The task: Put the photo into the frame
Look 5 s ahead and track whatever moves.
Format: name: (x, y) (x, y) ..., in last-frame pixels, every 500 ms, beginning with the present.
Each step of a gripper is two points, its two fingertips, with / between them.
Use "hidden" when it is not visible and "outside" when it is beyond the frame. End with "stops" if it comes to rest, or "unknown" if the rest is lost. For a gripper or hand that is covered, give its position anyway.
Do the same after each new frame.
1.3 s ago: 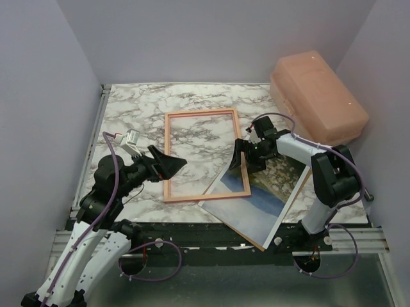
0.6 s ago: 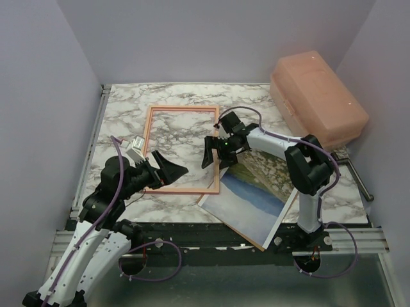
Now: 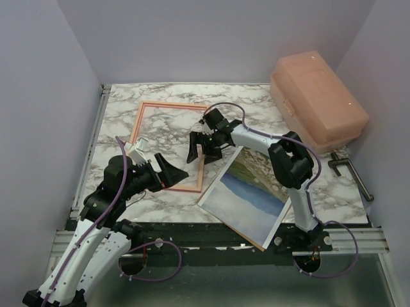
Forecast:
robot's left gripper: (173, 178)/(188, 173) (175, 184)/(190, 180) (183, 200)/(199, 194) (193, 201)/(211, 196) (201, 192)/(219, 192) (195, 197)/(214, 197) (196, 201)/(212, 202) (195, 202)/(211, 203) (197, 201)/(213, 202) (201, 202)/(212, 203) (207, 204)/(208, 204)
robot's right gripper: (188, 162)/(204, 163) (189, 159)/(206, 160) (209, 172)/(227, 173) (235, 185)/(254, 189) (247, 201)/(266, 208) (246, 206)/(264, 215) (244, 206)/(262, 216) (243, 206)/(261, 216) stops

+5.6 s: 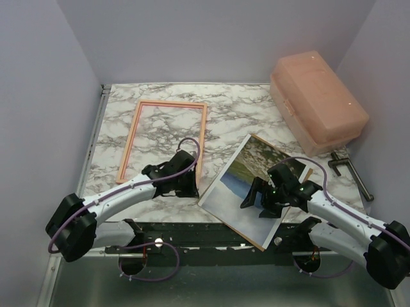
landscape photo with white back: (255, 189) (255, 189) (255, 189) (255, 189) (251, 187) (230, 177) (210, 166) (194, 163) (190, 164) stops
robot's left gripper: (198, 196)/(198, 196) (183, 195)/(187, 195) (196, 200)/(205, 198) (202, 201)/(209, 199) (208, 199)/(214, 197) (207, 195)/(207, 194) (179, 184)/(179, 184) (161, 192)/(161, 191) (144, 194)/(161, 183) (155, 195)/(171, 186) (161, 193)/(176, 185)
robot's right gripper: (242, 206)/(259, 215) (240, 202)/(258, 210) (242, 207)/(260, 215) (241, 207)/(259, 215) (241, 207)/(259, 215) (241, 204)/(258, 212) (240, 202)/(257, 210) (235, 195)/(252, 202) (226, 180)/(243, 187) (222, 170)/(231, 177) (219, 171)/(220, 172)

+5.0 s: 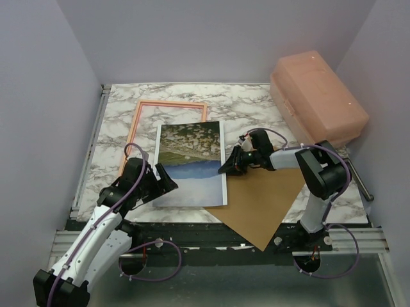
landscape photo with white back: (190, 164) (195, 160) (237, 129) (259, 129) (252, 140) (234, 150) (225, 162) stops
robot's left gripper: (160, 193)/(176, 185) (162, 193)/(178, 186) (164, 193)/(179, 186) (165, 194)/(180, 188) (165, 194)/(181, 188) (165, 194)/(181, 188) (167, 196)/(182, 189) (181, 197)/(191, 190) (187, 183)/(198, 177) (188, 178)/(198, 172) (194, 174)/(201, 170)
robot's right gripper: (219, 171)/(220, 172) (222, 160)/(222, 160) (250, 134)/(250, 134) (266, 130)/(266, 130) (246, 143)/(246, 143) (210, 163)/(210, 163) (193, 174)/(208, 173) (213, 176)/(228, 177) (233, 193)/(247, 197) (230, 193)/(243, 198) (230, 193)/(243, 198)

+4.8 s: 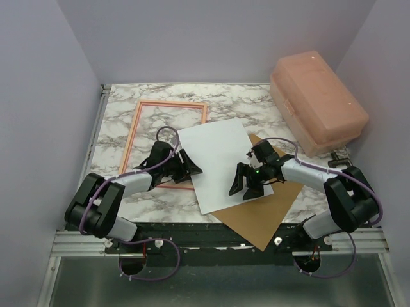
wooden picture frame: (165, 143) (165, 143) (165, 143) (165, 143) (165, 143) (165, 143) (165, 143) (163, 145) (169, 143) (173, 141) (177, 148)
landscape photo with white back: (222, 164) (224, 163) (224, 162) (189, 158) (137, 163) (130, 170) (134, 173) (136, 174) (142, 176) (148, 177) (152, 177)
robot's left gripper: (193, 175)/(201, 170) (197, 170)/(203, 167) (201, 172)/(201, 172) (184, 157)/(184, 157) (137, 154)/(138, 154) (128, 166)/(129, 166) (128, 170)/(129, 170) (130, 170)/(131, 170) (135, 170)/(136, 170) (145, 169)/(145, 169) (145, 169)/(146, 169)
robot's right gripper: (230, 193)/(243, 198) (230, 193)/(243, 198) (229, 192)/(243, 197) (228, 182)/(244, 187) (218, 177)/(234, 181) (197, 172)/(210, 172) (196, 175)/(207, 175) (199, 174)/(199, 174) (206, 171)/(207, 171) (209, 165)/(210, 165) (210, 165)/(211, 165)

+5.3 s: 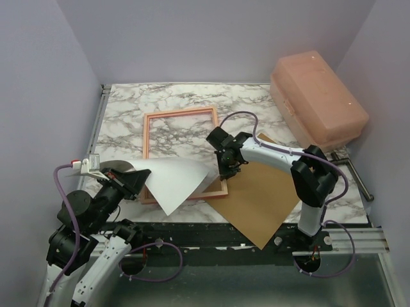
wooden picture frame: (182, 154) (193, 164) stops
landscape photo with white back: (155, 178) (160, 177) (161, 177) (173, 172) (193, 147) (208, 162) (204, 171) (202, 174) (199, 177) (199, 170) (199, 164)
robot's left gripper: (148, 169)/(149, 169) (153, 168)/(153, 168) (154, 169)/(155, 169) (170, 161)/(170, 160) (190, 132)/(190, 132) (189, 172)/(189, 172) (180, 181)/(180, 181) (171, 184)/(171, 183) (166, 190)/(166, 190) (164, 178)/(164, 178) (168, 178)/(168, 178)
robot's right gripper: (224, 178)/(225, 178) (239, 189)/(240, 189) (233, 190)/(249, 187) (233, 173)/(253, 175) (240, 168)/(260, 172) (241, 169)/(262, 172) (242, 172)/(262, 175) (243, 175)/(263, 178) (243, 179)/(263, 182) (243, 182)/(263, 185) (242, 183)/(262, 186)

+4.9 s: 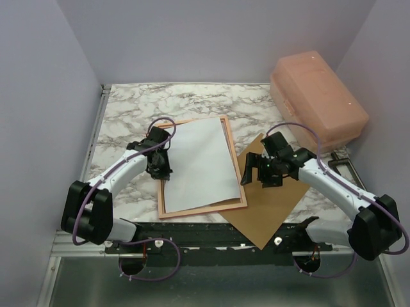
wooden picture frame: (196, 165) (196, 165) (196, 165) (195, 165) (186, 163) (169, 160) (162, 160) stops
landscape photo with white back: (199, 164) (198, 165) (197, 165) (195, 165) (187, 164) (169, 161) (162, 161) stops
robot's left gripper: (168, 178)/(168, 178) (168, 176)/(169, 176) (156, 181)/(172, 179) (155, 164)/(175, 159) (157, 156)/(176, 151) (155, 158)/(174, 153) (156, 163)/(175, 158) (161, 170)/(180, 166) (174, 177)/(193, 173) (200, 177)/(219, 177) (209, 176)/(229, 178)
robot's right gripper: (242, 182)/(263, 185) (237, 181)/(257, 184) (232, 176)/(251, 179) (225, 172)/(244, 176) (213, 168)/(229, 174) (193, 168)/(209, 173) (186, 170)/(202, 175) (190, 170)/(208, 174) (220, 180)/(239, 186) (253, 180)/(272, 192) (274, 189)/(292, 205)

